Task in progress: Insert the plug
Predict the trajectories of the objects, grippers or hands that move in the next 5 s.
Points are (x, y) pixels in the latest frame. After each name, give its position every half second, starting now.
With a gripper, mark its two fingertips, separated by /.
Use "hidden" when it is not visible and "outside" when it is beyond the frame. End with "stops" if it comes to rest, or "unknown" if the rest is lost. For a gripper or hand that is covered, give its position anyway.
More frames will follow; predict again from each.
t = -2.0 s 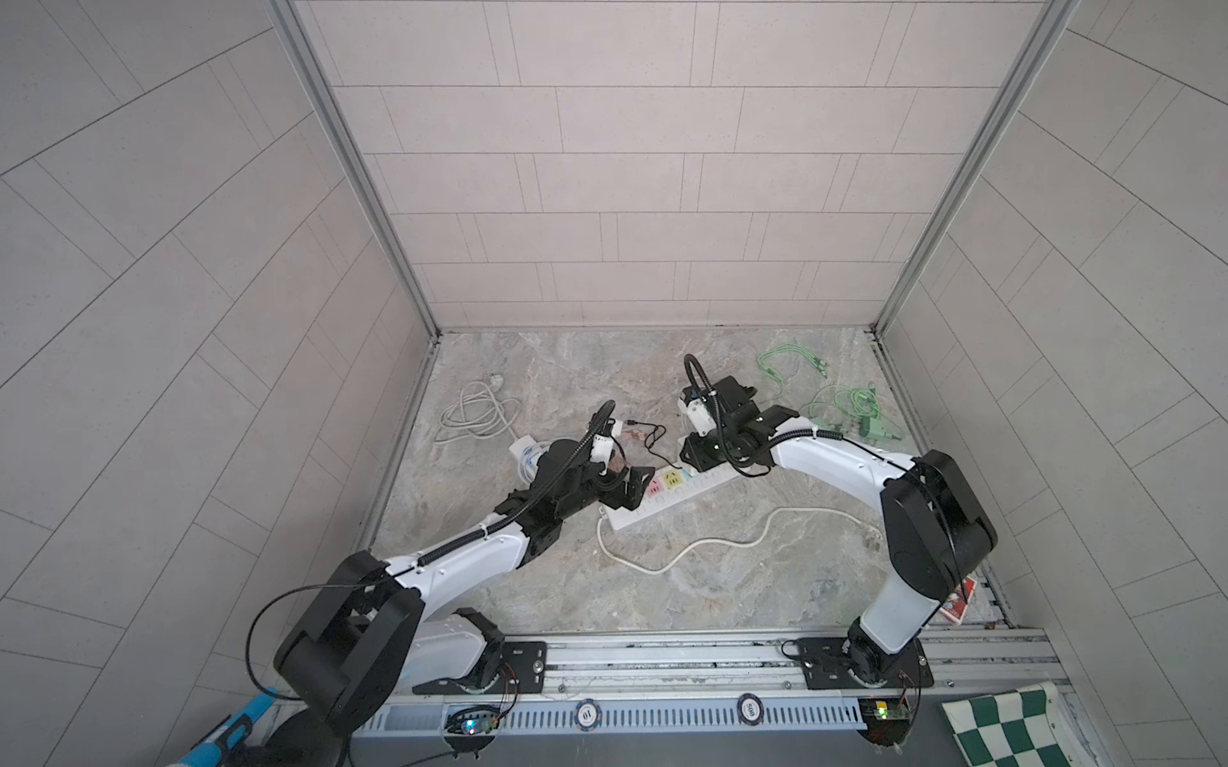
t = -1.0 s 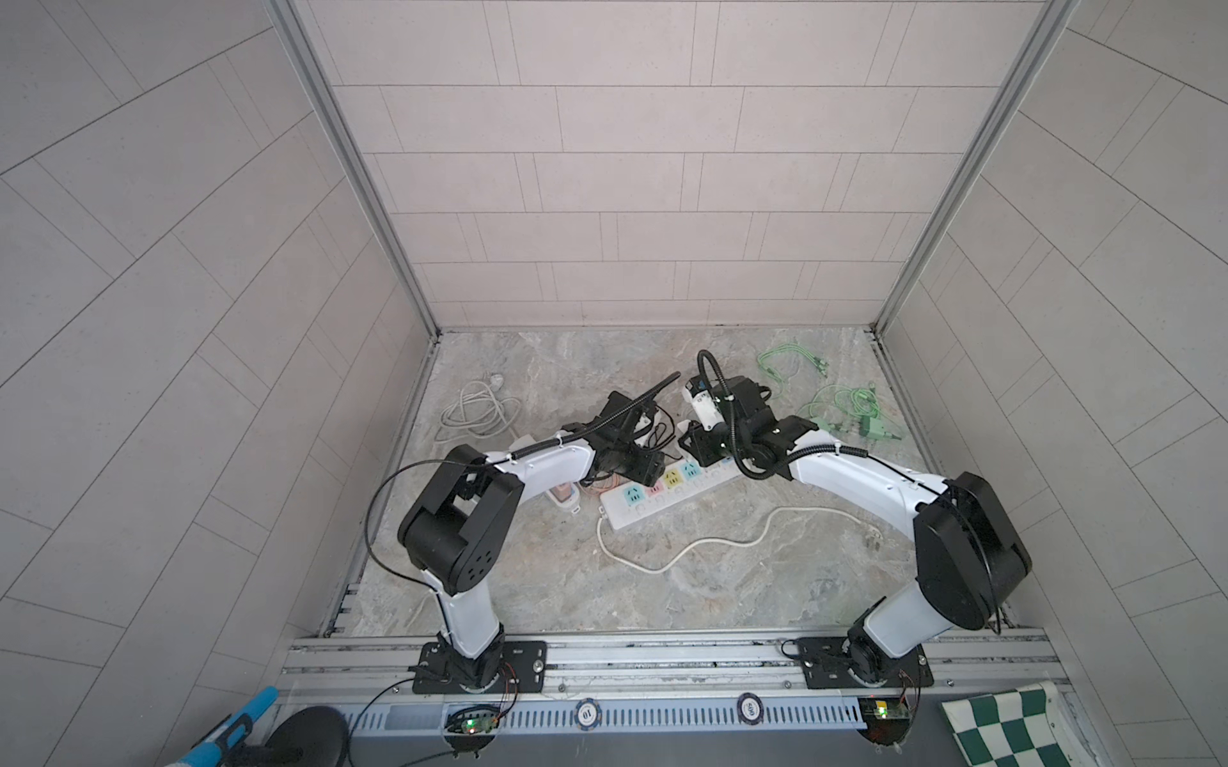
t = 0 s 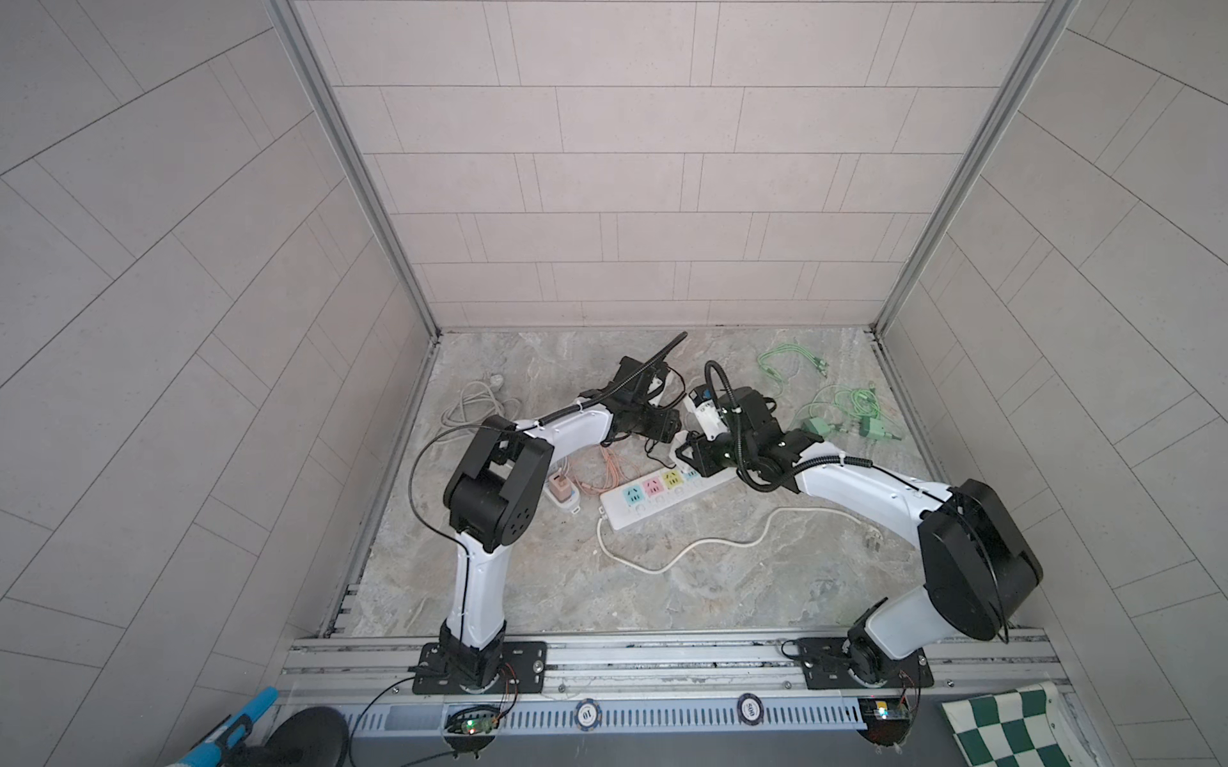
left gripper: (668, 441)/(679, 418) (666, 441)/(678, 418) (664, 441)/(676, 418) (659, 428)/(669, 405) (653, 408)/(660, 385) (654, 401)/(662, 378) stops

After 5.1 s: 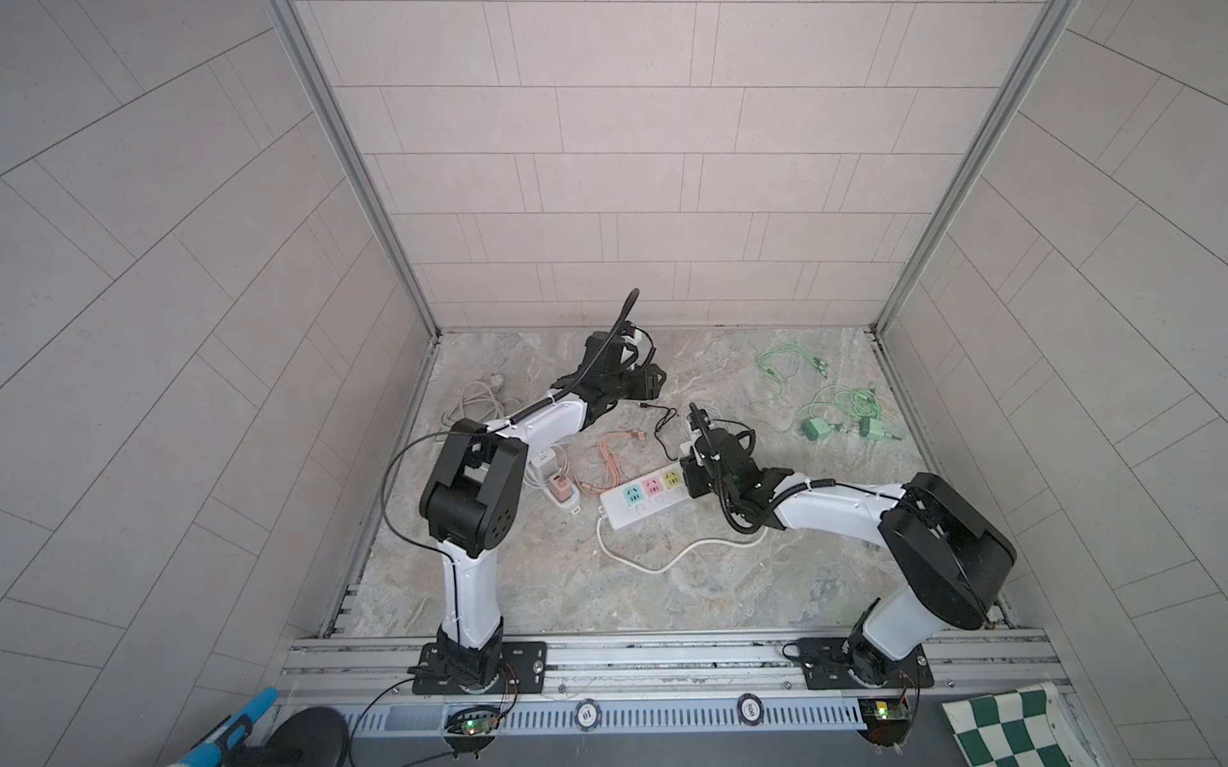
left gripper: (656, 399)/(664, 374) (647, 397)/(653, 371) (639, 410)/(645, 384) (632, 426)/(638, 400) (629, 450)/(637, 424) (629, 461)/(638, 436) (628, 461)/(638, 434) (632, 463)/(640, 436) stops
right gripper: (681, 462)/(695, 493) (678, 458)/(689, 487) (687, 461)/(698, 491) (753, 442)/(758, 472) (804, 414)/(812, 437) (811, 412)/(828, 431) (812, 424)/(832, 442) (814, 432)/(832, 448) (810, 431)/(829, 448) (803, 422)/(822, 440) (786, 414)/(804, 431)

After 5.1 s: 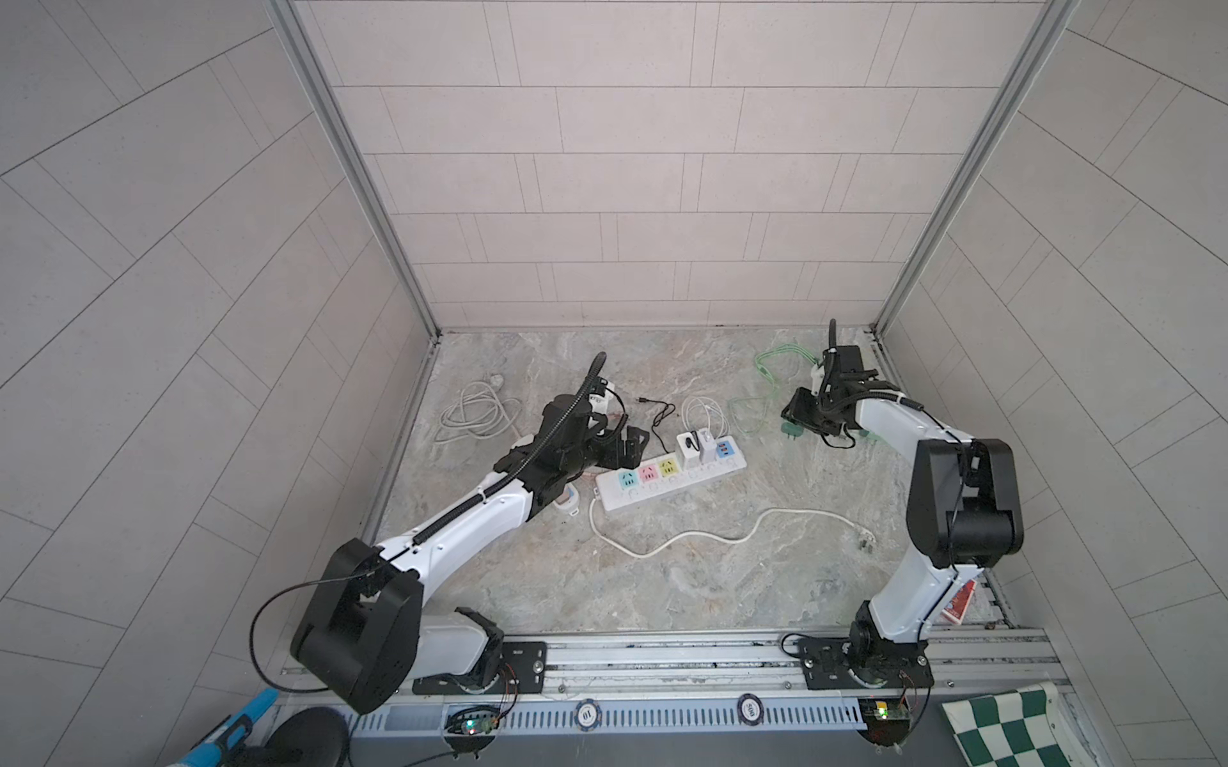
green plug: (792, 426) (714, 428) (696, 422) (682, 417) (682, 416) (679, 416) (678, 415) (675, 414) (673, 412) (673, 434) (685, 458)
left gripper: (637, 466)/(649, 435) (652, 479)/(677, 447) (662, 472)/(684, 440) (670, 465)/(689, 435) (668, 470)/(689, 437) (666, 472)/(688, 437) (664, 467)/(685, 429) (661, 466)/(683, 425) (660, 468)/(681, 422) (659, 490)/(677, 443) (661, 505)/(686, 468)
right gripper: (783, 412)/(800, 430) (702, 414)/(719, 433) (686, 410)/(701, 429) (674, 406)/(688, 425) (673, 404)/(688, 424) (672, 403)/(686, 424) (670, 405)/(684, 424) (671, 408)/(689, 429) (679, 412)/(702, 443) (703, 426)/(728, 453) (711, 450)/(738, 473)

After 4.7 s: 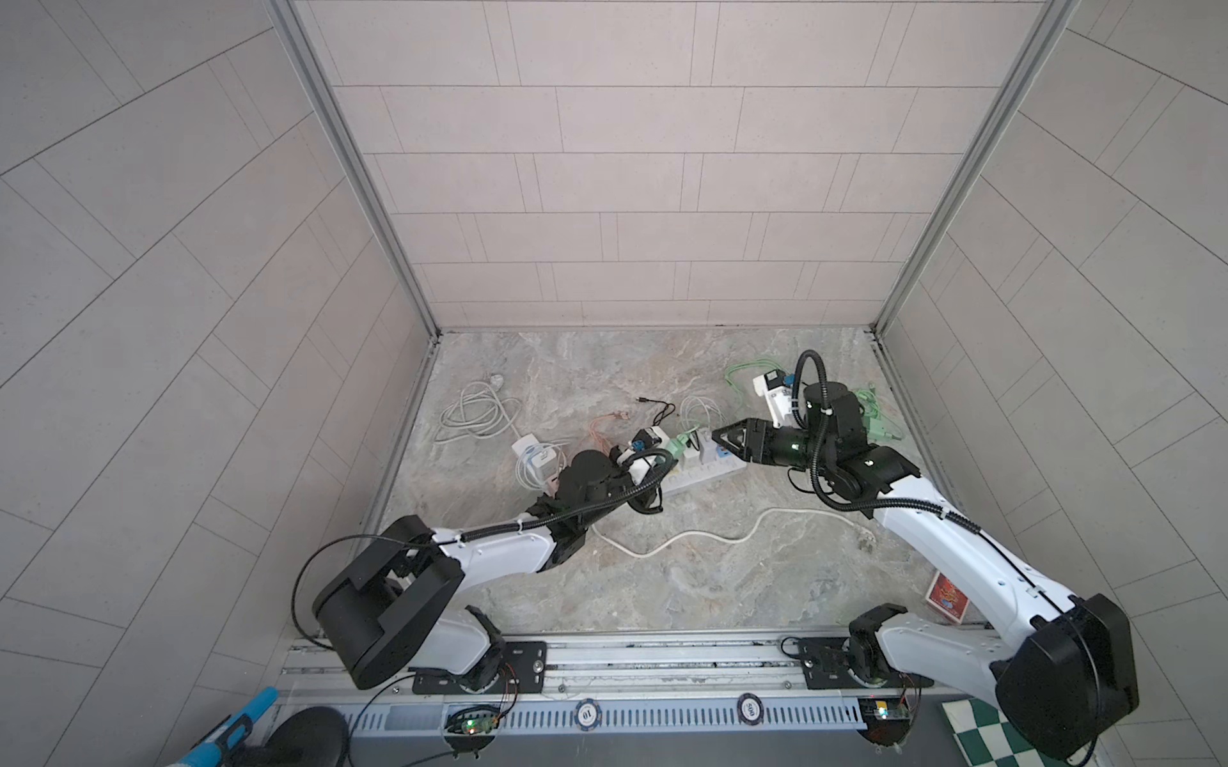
green plug: (673, 447) (693, 465) (689, 470) (684, 473) (682, 478) (681, 478) (678, 476) (676, 473) (669, 466) (655, 459) (649, 468)
left gripper: (660, 504)/(673, 456) (662, 506)/(695, 476) (679, 493)/(680, 469) (688, 490)/(671, 466) (687, 495)/(670, 469) (686, 495)/(668, 468) (685, 496)/(668, 465) (680, 492)/(664, 457) (640, 487)/(640, 451) (612, 488)/(620, 451) (610, 507)/(621, 472)
right gripper: (712, 433)/(737, 456) (710, 460)/(739, 483) (706, 465)/(708, 486) (696, 463)/(691, 483) (690, 466)/(686, 486) (689, 468)/(685, 490) (686, 468)/(682, 489) (682, 465)/(678, 484) (672, 458)/(669, 478) (657, 452)/(655, 471) (651, 459)/(651, 478)

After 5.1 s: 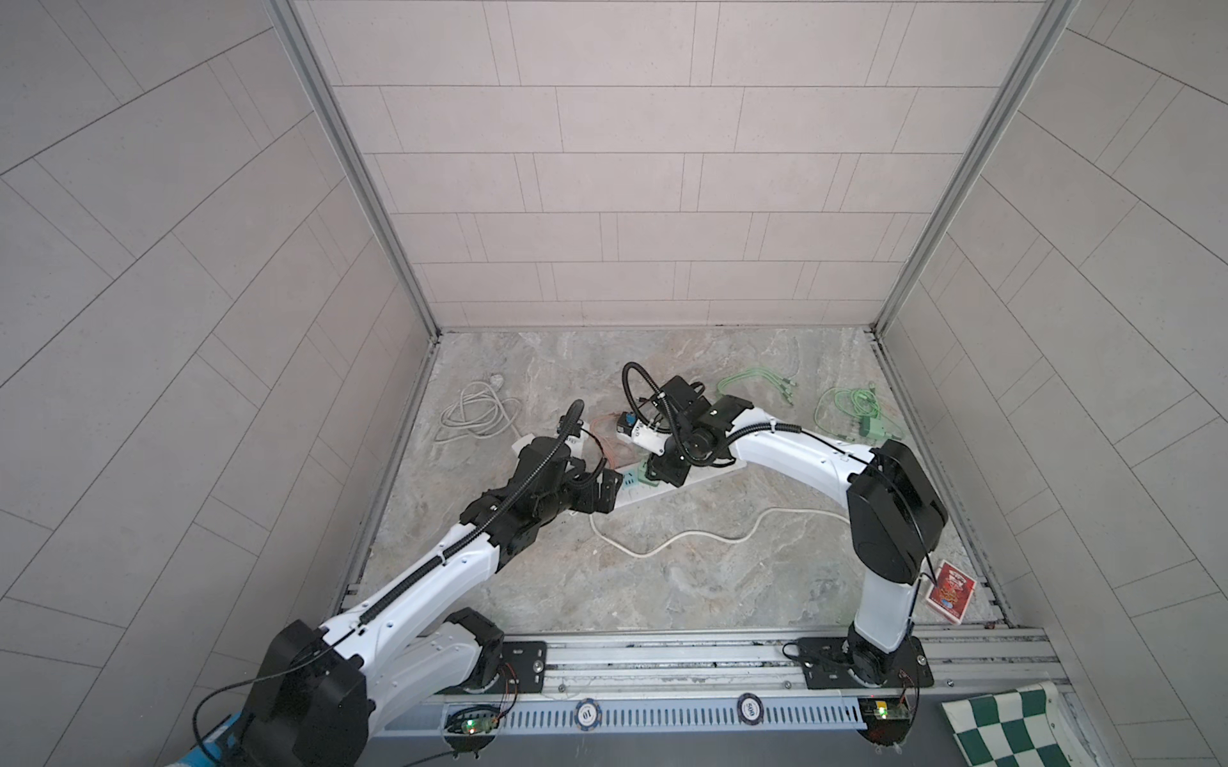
white power strip: (670, 472) (670, 472) (670, 472) (670, 472) (670, 472) (679, 472) (698, 468) (712, 466) stops
green plug: (649, 470) (649, 472) (649, 464) (645, 458) (650, 464) (658, 463) (666, 458) (675, 453) (687, 453) stops
left gripper: (610, 510)/(622, 476) (610, 514)/(622, 479) (612, 518)/(626, 483) (614, 522)/(627, 487) (620, 525)/(633, 495) (629, 514)/(641, 486) (643, 495)/(654, 470) (652, 487)/(664, 462) (649, 483)/(660, 458) (642, 491)/(653, 467) (636, 505)/(645, 480)
right gripper: (650, 460)/(650, 479) (650, 462)/(652, 481) (650, 454)/(652, 474) (647, 449)/(649, 468) (652, 453)/(654, 472) (662, 451)/(662, 470) (670, 447)/(670, 466) (679, 441)/(677, 460) stops

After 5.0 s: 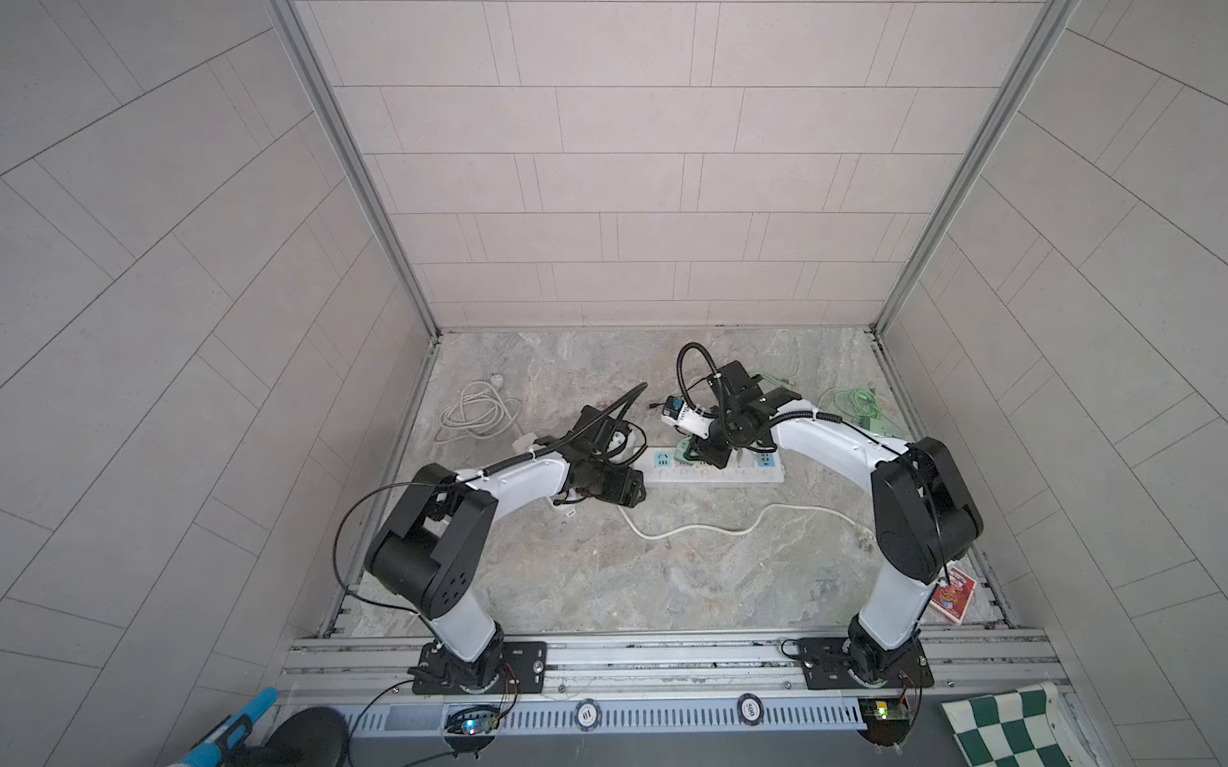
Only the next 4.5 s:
left gripper: (635, 506)/(645, 481) (640, 493)/(650, 467) (645, 468)/(655, 442) (641, 465)/(649, 438) (639, 464)/(645, 435) (632, 472)/(639, 442) stops
right gripper: (689, 441)/(687, 458) (690, 440)/(688, 457) (696, 435)/(692, 453) (697, 436)/(694, 454) (700, 437)/(698, 456) (761, 404)/(770, 428) (848, 385)/(840, 407) (858, 391)/(875, 408) (854, 408)/(875, 428) (854, 408)/(875, 426)

